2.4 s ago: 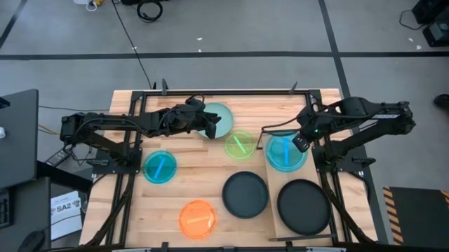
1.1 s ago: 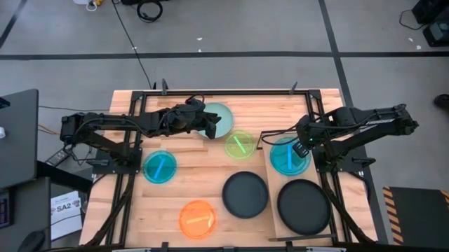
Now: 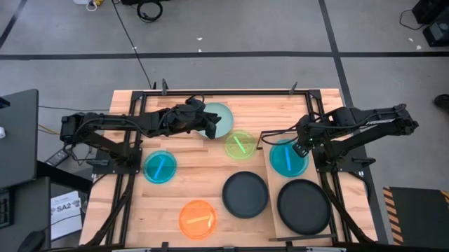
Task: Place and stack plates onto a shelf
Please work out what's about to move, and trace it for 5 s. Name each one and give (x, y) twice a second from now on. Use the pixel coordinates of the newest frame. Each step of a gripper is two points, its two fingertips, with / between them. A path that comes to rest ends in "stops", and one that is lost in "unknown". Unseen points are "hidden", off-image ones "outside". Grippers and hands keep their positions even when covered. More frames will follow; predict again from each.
robot's left gripper: (217, 114)/(221, 117) (217, 114)/(221, 117) (215, 110)/(219, 113) (199, 100)/(203, 102) (198, 102)/(202, 104) (198, 112)/(202, 114) (195, 109)/(199, 111) (193, 112)/(197, 113) (193, 116)/(197, 118) (197, 115)/(197, 116) (200, 107)/(200, 107)

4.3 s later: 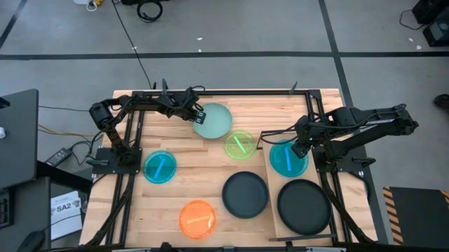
mint green plate: (213, 120) (214, 119) (218, 105) (224, 99) (228, 103) (229, 105) (230, 104) (231, 105) (232, 107) (239, 97) (255, 90)
robot's left gripper: (195, 116)/(196, 117) (198, 112)/(198, 112) (201, 97)/(202, 97) (206, 89)/(207, 89) (210, 92)/(211, 93) (211, 93)/(211, 93) (211, 93)/(212, 94) (211, 92)/(212, 93) (213, 95)/(217, 98) stops
robot's right gripper: (295, 147)/(302, 141) (296, 150)/(302, 144) (292, 140)/(298, 135) (269, 107)/(275, 102) (251, 97)/(258, 93) (247, 96)/(253, 93) (248, 95)/(249, 95) (250, 94)/(250, 93) (250, 94)/(250, 94) (259, 85)/(260, 85) (277, 80)/(277, 80)

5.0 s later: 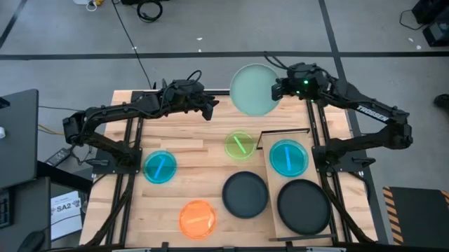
mint green plate: (255, 90) (269, 122) (279, 158) (292, 189) (304, 197) (308, 204) stops
robot's left gripper: (215, 97)/(218, 101) (215, 97)/(218, 101) (215, 97)/(218, 101) (215, 97)/(218, 101) (215, 97)/(218, 101) (215, 97)/(218, 101) (215, 97)/(218, 101) (215, 97)/(218, 101) (215, 97)/(218, 101) (215, 99)/(218, 102) (213, 114)/(217, 119)
robot's right gripper: (277, 80)/(277, 80) (285, 104)/(285, 104) (288, 143)/(288, 143) (299, 166)/(299, 165) (309, 172)/(309, 171) (311, 178)/(311, 177) (311, 179)/(312, 177) (312, 181)/(313, 177) (311, 183)/(313, 175) stops

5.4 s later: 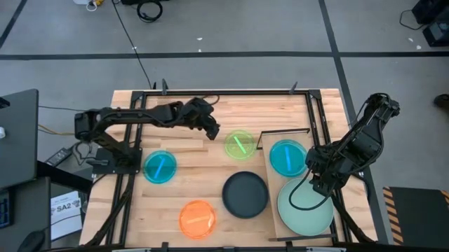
dark blue-grey plate: (245, 195) (245, 195) (245, 195) (245, 195) (245, 195) (245, 195) (242, 196) (243, 192) (240, 184) (236, 176) (232, 168)
robot's left gripper: (216, 122)/(220, 125) (220, 141)/(224, 145) (224, 159)/(227, 164) (233, 167)/(235, 173) (236, 169)/(238, 175) (236, 171)/(237, 176) (236, 173)/(237, 174) (238, 169)/(238, 169) (235, 164)/(236, 165) (230, 158)/(230, 158) (227, 142)/(227, 143)
robot's right gripper: (311, 183)/(313, 174) (309, 182)/(311, 172) (308, 182)/(310, 173) (307, 184)/(309, 175) (306, 186)/(308, 176) (306, 186)/(308, 176) (306, 186)/(308, 176) (306, 186)/(308, 176) (306, 186)/(308, 176) (296, 176)/(299, 167) (275, 152)/(281, 147)

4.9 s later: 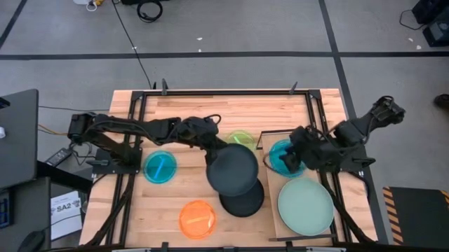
dark blue-grey plate: (232, 169) (234, 160) (235, 153) (236, 151) (238, 150) (240, 151) (247, 153) (264, 165) (286, 187) (304, 204) (308, 204)
robot's left gripper: (227, 144)/(227, 145) (226, 136)/(226, 136) (226, 128)/(226, 129) (226, 128)/(226, 128) (226, 127)/(227, 128) (226, 126)/(228, 129) (225, 122)/(228, 128) (220, 122)/(223, 128) (216, 125)/(219, 131) stops
robot's right gripper: (279, 157)/(285, 151) (262, 140)/(269, 136) (250, 139)/(256, 135) (250, 137)/(253, 135) (252, 137)/(252, 137) (253, 137)/(253, 137) (258, 135)/(259, 135) (271, 142)/(271, 142) (292, 169)/(292, 168) (302, 180)/(302, 179) (306, 178)/(306, 177)

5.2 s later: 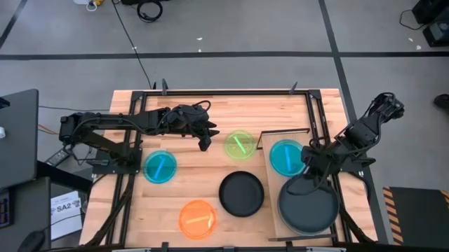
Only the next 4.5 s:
robot's left gripper: (216, 125)/(219, 131) (216, 125)/(219, 131) (216, 125)/(219, 131) (216, 125)/(219, 131) (216, 125)/(219, 131) (210, 123)/(213, 129) (188, 135)/(190, 141) (169, 144)/(170, 150) (162, 143)/(164, 149) (164, 144)/(167, 150)
robot's right gripper: (307, 179)/(307, 178) (310, 183)/(310, 182) (309, 183)/(309, 180) (307, 184)/(308, 176) (304, 182)/(306, 173) (279, 148)/(282, 139) (247, 121)/(250, 113) (229, 117)/(231, 111) stops

